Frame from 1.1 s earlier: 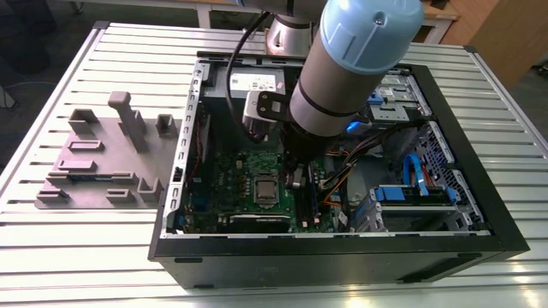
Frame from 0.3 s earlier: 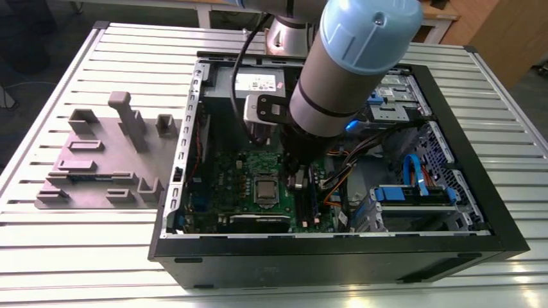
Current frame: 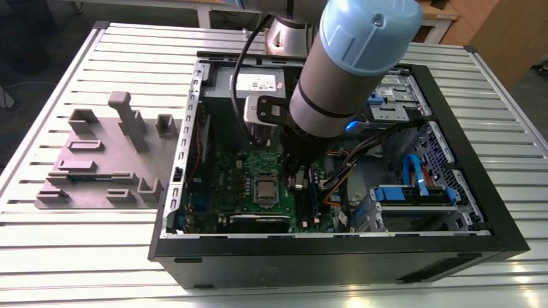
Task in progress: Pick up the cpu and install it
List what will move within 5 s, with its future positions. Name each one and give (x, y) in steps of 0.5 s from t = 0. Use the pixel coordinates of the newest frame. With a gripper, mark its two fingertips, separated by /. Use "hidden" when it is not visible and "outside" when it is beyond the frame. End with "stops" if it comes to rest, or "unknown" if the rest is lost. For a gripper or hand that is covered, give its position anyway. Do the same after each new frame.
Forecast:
gripper: (287, 181)/(287, 181) (287, 182)/(287, 182) (287, 183)/(287, 183) (287, 185)/(287, 185) (287, 187)/(287, 187) (287, 189)/(287, 189) (287, 192)/(287, 192) (287, 193)/(287, 194) (287, 194)/(287, 195) stops

